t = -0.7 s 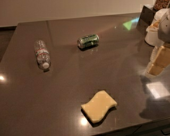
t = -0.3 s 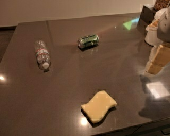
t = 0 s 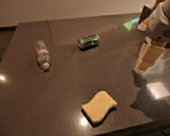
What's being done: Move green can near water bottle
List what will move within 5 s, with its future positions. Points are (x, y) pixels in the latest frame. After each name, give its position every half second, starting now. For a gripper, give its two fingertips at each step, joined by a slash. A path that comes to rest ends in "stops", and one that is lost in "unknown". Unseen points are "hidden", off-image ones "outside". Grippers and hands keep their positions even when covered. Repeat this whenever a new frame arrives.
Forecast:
robot gripper: (138, 71)/(141, 57) (123, 63)/(124, 51) (112, 56)/(113, 45) (106, 51)/(107, 41) (103, 48)/(103, 39) (99, 48)/(99, 39) (95, 48)/(95, 39) (92, 48)/(91, 39) (90, 47)/(89, 37) (90, 45)/(88, 37) (89, 44)/(87, 38)

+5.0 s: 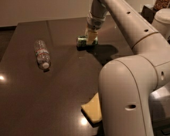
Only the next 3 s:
green can: (87, 41) (79, 42) (74, 45) (71, 48) (67, 51) stops
robot gripper: (89, 44)/(87, 38) (82, 45)/(80, 39) (77, 48)/(75, 41) (73, 51)/(71, 44) (69, 54)/(67, 47) (69, 55)/(66, 46) (69, 57)/(64, 42)

